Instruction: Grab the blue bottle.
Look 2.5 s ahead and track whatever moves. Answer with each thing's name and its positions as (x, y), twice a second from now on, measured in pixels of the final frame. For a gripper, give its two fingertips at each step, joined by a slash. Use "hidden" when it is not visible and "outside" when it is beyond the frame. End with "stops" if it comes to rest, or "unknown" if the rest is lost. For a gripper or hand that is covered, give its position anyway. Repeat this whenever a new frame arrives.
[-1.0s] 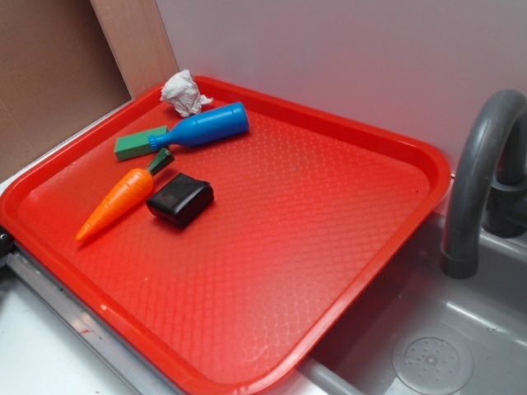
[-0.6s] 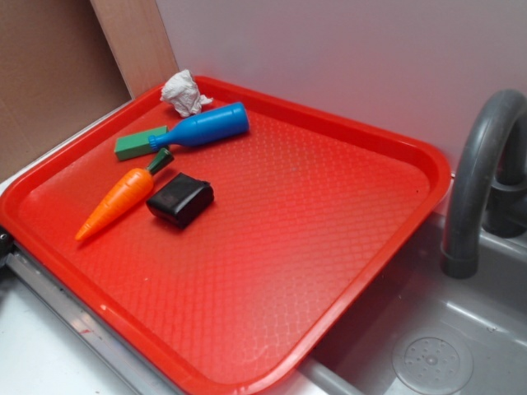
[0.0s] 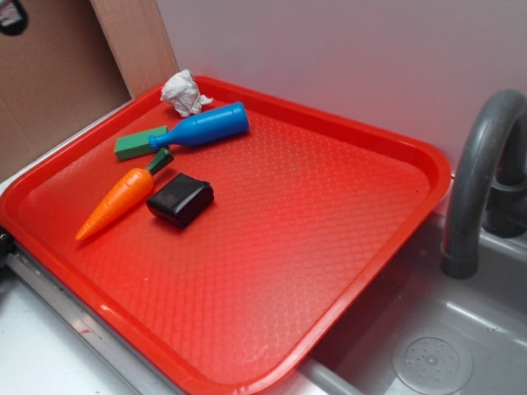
blue bottle: (203, 128) (203, 128) (203, 128) (181, 102) (158, 77) (140, 57)
robot's right gripper: outside (84, 21)/(94, 38) (147, 70)/(156, 90) (185, 105)/(196, 126) (192, 116)/(202, 134) (120, 50)/(143, 65)

